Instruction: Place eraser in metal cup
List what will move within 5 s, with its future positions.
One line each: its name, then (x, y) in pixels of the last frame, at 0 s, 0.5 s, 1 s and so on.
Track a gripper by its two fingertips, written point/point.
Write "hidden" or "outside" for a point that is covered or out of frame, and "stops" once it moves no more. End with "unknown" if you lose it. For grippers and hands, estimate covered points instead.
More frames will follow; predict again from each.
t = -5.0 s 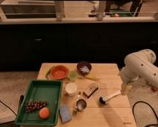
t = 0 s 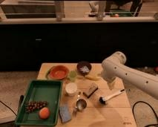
robot's right gripper: (111, 87)/(98, 75) (109, 88)/(96, 76) (107, 89)/(94, 78) (106, 91)/(93, 79) (105, 92)/(92, 81) (104, 94)/(91, 83) (103, 93)/(90, 82) (100, 92)/(88, 80) (95, 94)/(86, 81) (92, 95)/(85, 80) (91, 95)/(85, 81)

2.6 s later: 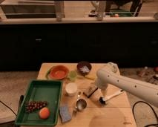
black and tan eraser: (91, 90) (91, 90) (91, 90) (91, 90) (91, 90) (91, 90) (91, 91) (91, 92) (91, 92) (91, 93) (91, 94)
robot's right gripper: (104, 94)/(91, 83) (103, 93)/(90, 82) (99, 92)/(87, 80) (94, 94)/(85, 81) (92, 95)/(85, 80) (92, 96)/(85, 82) (93, 97)/(86, 83) (93, 94)/(88, 85) (92, 89)/(92, 88) (93, 88)/(93, 87) (95, 88)/(94, 87)

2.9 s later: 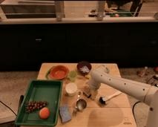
black and tan eraser: (91, 90) (91, 91) (91, 92) (91, 93) (91, 94) (91, 95) (91, 96) (91, 97) (91, 98) (91, 99) (91, 100)
robot's right gripper: (93, 97)/(86, 83) (93, 95)/(88, 85) (92, 90)/(91, 88) (93, 88)/(93, 87) (94, 87)/(94, 86) (95, 87)/(95, 86) (94, 88)/(94, 87) (93, 90)/(92, 89) (91, 92)/(90, 91) (91, 94)/(90, 93) (89, 97)/(88, 96)

